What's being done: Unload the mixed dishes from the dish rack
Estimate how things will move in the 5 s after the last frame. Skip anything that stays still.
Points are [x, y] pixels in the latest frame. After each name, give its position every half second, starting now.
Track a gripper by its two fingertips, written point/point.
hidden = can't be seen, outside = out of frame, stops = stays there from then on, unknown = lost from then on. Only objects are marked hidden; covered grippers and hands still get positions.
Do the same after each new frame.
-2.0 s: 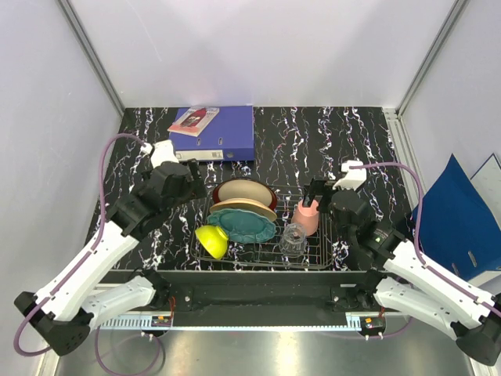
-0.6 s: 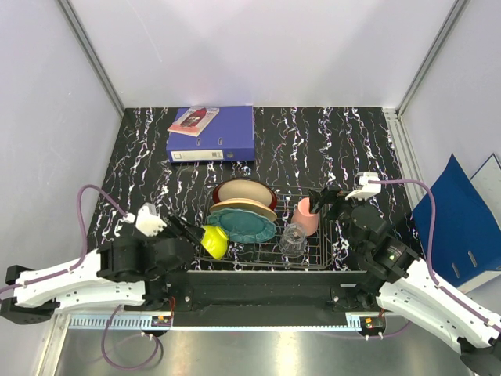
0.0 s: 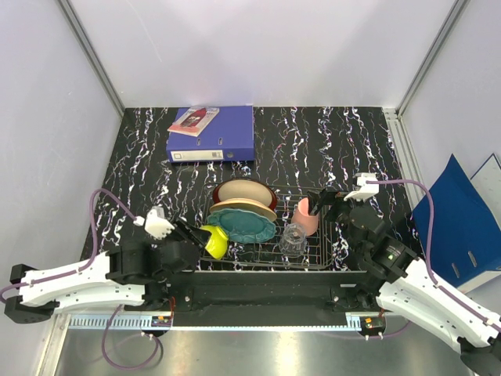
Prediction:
yellow bowl: [212, 240] [213, 240] [203, 225] [194, 207] [280, 167] [276, 196] [278, 190] [284, 186] [289, 186] [310, 156] [354, 104]
robot's left gripper: [199, 240]/[209, 232] [209, 237]/[212, 234] [216, 232]/[216, 232] [200, 198]/[200, 198] [293, 187]/[293, 187] [276, 220]/[276, 220] [275, 225]/[275, 225] [280, 209]/[280, 209] [283, 212]/[283, 212] [264, 137]/[280, 172] [198, 138]/[233, 147]
robot's right gripper: [309, 191]/[335, 193] [308, 192]/[334, 193] [307, 193]/[333, 194] [308, 186]/[334, 188] [310, 157]/[341, 160] [324, 150]/[357, 153] [299, 160]/[328, 158] [292, 180]/[317, 176] [304, 186]/[304, 186] [331, 155]/[331, 155] [373, 118]/[373, 118]

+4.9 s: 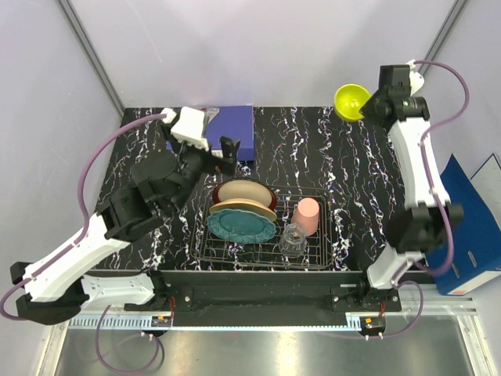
yellow bowl: [352, 103] [367, 112] [370, 124] [367, 130] stops
pink cup: [306, 217] [306, 217] [306, 217] [306, 217] [306, 217] [306, 217] [306, 217] [306, 217] [308, 199] [310, 165] [292, 142]
robot's left gripper: [202, 129]/[238, 140] [195, 158]/[228, 163] [202, 160]/[234, 165] [203, 161]/[236, 165] [201, 164]/[233, 168] [198, 175]/[229, 178] [203, 180]/[233, 183] [207, 181]/[237, 185] [207, 185]/[237, 188] [207, 182]/[237, 186] [219, 146]/[235, 148]
robot's right gripper: [368, 115]/[368, 115] [389, 128]/[389, 128] [377, 141]/[377, 141] [371, 134]/[383, 145] [347, 63]/[361, 81] [287, 162]/[309, 167] [302, 197]/[328, 200] [298, 207]/[325, 209] [299, 208]/[319, 209] [305, 170]/[327, 173] [307, 132]/[316, 141]

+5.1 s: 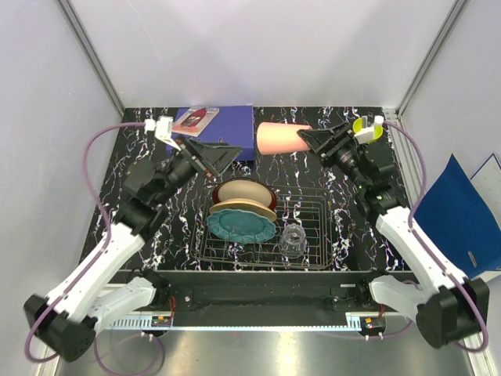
pink cup: [284, 139] [275, 130] [273, 137] [262, 144] [230, 147] [130, 142] [128, 153] [133, 155] [135, 153] [135, 153] hidden
robot's left gripper: [229, 144]/[241, 147] [250, 147]/[255, 149] [246, 145]/[253, 148] [251, 143]/[255, 145] [234, 140]/[234, 140] [135, 134]/[136, 134] [133, 147]/[133, 146] [141, 153]/[141, 152] [136, 156]/[149, 146] [126, 111]/[148, 91] [158, 126]/[185, 111]
robot's right gripper: [300, 132]/[305, 141] [293, 126]/[292, 131] [293, 131]/[294, 135] [280, 137]/[281, 142] [284, 140]/[290, 146] [312, 158]/[328, 169] [317, 175]/[334, 184] [313, 178]/[332, 188] [312, 179]/[333, 189] [310, 174]/[332, 183] [283, 213]/[307, 211]

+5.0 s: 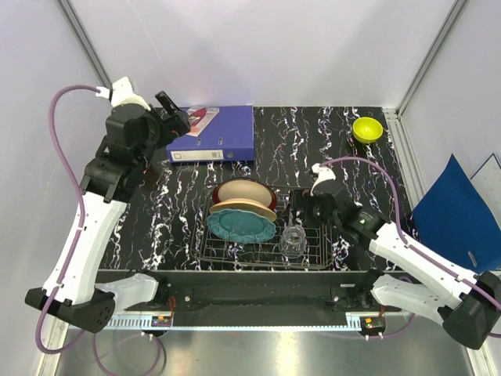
clear drinking glass: [293, 240] [293, 240] [293, 240] [293, 234] [301, 199] [297, 159] [270, 143] [261, 144] [208, 140] [142, 139] [119, 179]
robot's left gripper: [158, 128]/[186, 114] [162, 141]/[190, 130] [166, 146]/[194, 135] [167, 149]/[195, 138] [178, 148]/[204, 139] [225, 137]/[238, 138] [241, 137]/[249, 140] [259, 146]/[266, 148] [256, 145]/[256, 145] [143, 136]/[144, 135] [129, 178]/[130, 178]
robot's right gripper: [283, 215]/[307, 213] [286, 230]/[312, 226] [281, 237]/[306, 232] [286, 235]/[304, 231] [307, 188]/[327, 187] [304, 144]/[316, 149] [276, 136]/[279, 141] [267, 136]/[269, 141] [267, 138]/[271, 143] [290, 151]/[305, 157] [291, 169]/[309, 175]

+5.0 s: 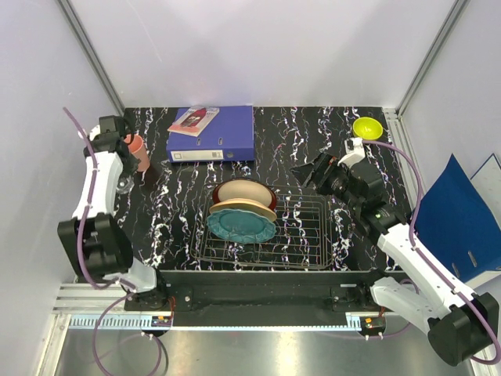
clear drinking glass: [119, 178] [123, 193] [123, 183] [122, 184] hidden [122, 184] stops
teal scalloped plate: [241, 226] [241, 226] [241, 226] [241, 226] [241, 226] [241, 226] [241, 226] [242, 228] [243, 229] [243, 215] [241, 169]
robot's left gripper: [128, 175]/[129, 174] [132, 189]/[133, 188] [127, 181]/[133, 175] [113, 169]/[126, 154] [182, 136]/[206, 131] [234, 197]/[246, 219] [232, 205]/[240, 226] [237, 211]/[240, 222] [240, 214]/[241, 219] [238, 203]/[239, 208] [237, 150]/[239, 154]
robot's right gripper: [291, 169]/[309, 174] [291, 176]/[310, 182] [290, 179]/[309, 184] [289, 179]/[308, 184] [295, 181]/[314, 184] [303, 183]/[325, 186] [302, 183]/[323, 188] [299, 188]/[320, 193] [299, 189]/[320, 193] [299, 189]/[320, 193] [306, 179]/[327, 183]

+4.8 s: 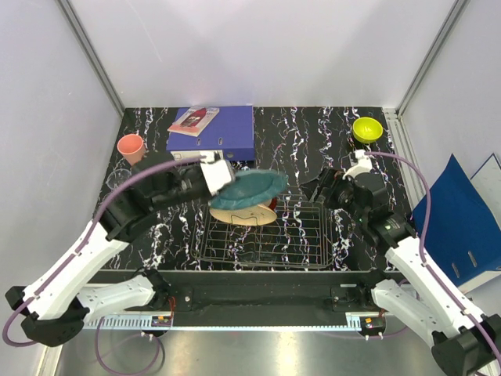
teal scalloped plate: [247, 190] [230, 131] [251, 134] [256, 137] [266, 144] [273, 147] [302, 117] [308, 119] [302, 133] [298, 143] [299, 147]
robot's left gripper: [238, 172]/[240, 177] [215, 112]/[219, 113] [229, 126]/[230, 125] [235, 125]/[236, 124] [247, 133]/[248, 132] [242, 130]/[249, 125] [189, 122]/[198, 111] [199, 150]/[208, 137] [205, 156]/[214, 143] [205, 157]/[215, 144] [205, 161]/[216, 148]
robot's right gripper: [302, 185]/[322, 189] [312, 177]/[332, 180] [305, 167]/[320, 168] [294, 150]/[305, 153] [280, 143]/[289, 146] [285, 143]/[286, 143] [318, 118]/[320, 120] [325, 119]/[326, 122] [311, 139]/[312, 141] [307, 138]/[313, 146] [308, 141]/[319, 156]

